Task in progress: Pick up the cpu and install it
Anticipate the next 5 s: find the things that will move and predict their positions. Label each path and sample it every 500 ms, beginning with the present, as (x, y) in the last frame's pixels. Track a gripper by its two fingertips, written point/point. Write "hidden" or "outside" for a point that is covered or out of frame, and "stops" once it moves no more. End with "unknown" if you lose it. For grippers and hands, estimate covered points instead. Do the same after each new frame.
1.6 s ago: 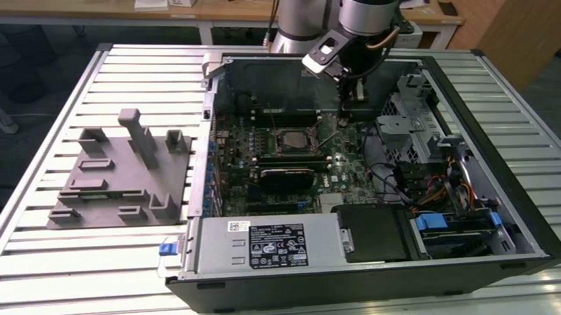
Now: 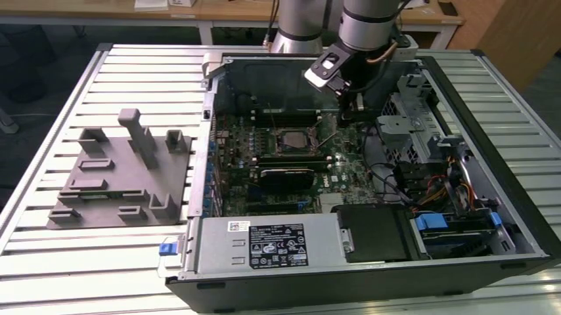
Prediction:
metal CPU socket retention plate: (322, 133) (321, 133) (321, 132) (320, 132) (316, 130) (313, 129) (311, 129) stops
gripper: (343, 125)/(343, 125) (342, 125)/(342, 125) (341, 124)/(341, 124) (336, 124)/(336, 124) (331, 124)/(331, 124) (319, 124)/(319, 124) (316, 124)/(316, 124) (314, 125)/(314, 124) (314, 125)/(314, 124) (311, 125)/(311, 125) (306, 127)/(306, 126)

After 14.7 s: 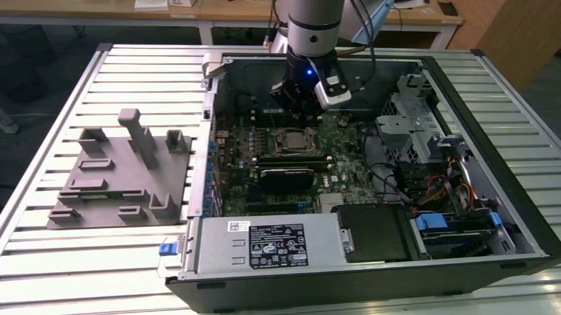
gripper: (302, 126)/(302, 126) (302, 128)/(302, 128) (302, 129)/(302, 129) (301, 129)/(301, 129) (298, 130)/(298, 130) (297, 131)/(297, 131) (296, 131)/(296, 131) (295, 132)/(295, 132) (293, 133)/(293, 133) (292, 135)/(291, 135) (288, 136)/(288, 136)

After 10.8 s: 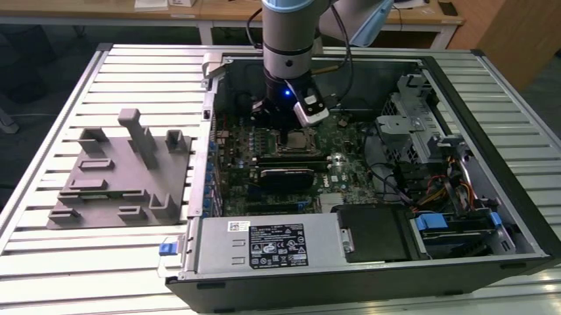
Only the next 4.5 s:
gripper: (284, 140)/(284, 140) (284, 139)/(284, 139) (284, 137)/(284, 137) (285, 134)/(285, 134) (285, 131)/(285, 131) (286, 129)/(285, 129) (286, 129)/(286, 129) (290, 129)/(290, 129) (296, 129)/(296, 129) (299, 129)/(298, 129)

